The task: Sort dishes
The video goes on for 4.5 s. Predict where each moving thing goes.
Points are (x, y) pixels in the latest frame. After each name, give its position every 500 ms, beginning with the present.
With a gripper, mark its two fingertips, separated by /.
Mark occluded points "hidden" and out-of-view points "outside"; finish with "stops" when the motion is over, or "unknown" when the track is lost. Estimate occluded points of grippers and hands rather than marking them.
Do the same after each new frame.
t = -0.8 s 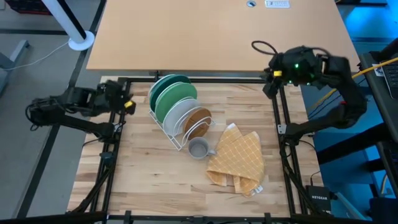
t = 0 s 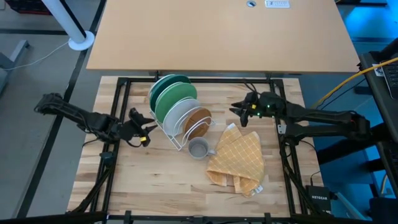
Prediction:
robot's left gripper: (155, 120)/(158, 125) (152, 119)/(154, 123) (143, 114)/(144, 116) (141, 110)/(142, 112) (143, 113)/(144, 115) (148, 116)/(149, 118) stops
robot's right gripper: (230, 108)/(232, 104) (232, 112)/(234, 108) (242, 111)/(244, 107) (241, 118)/(242, 114) (241, 119)/(243, 115) stops

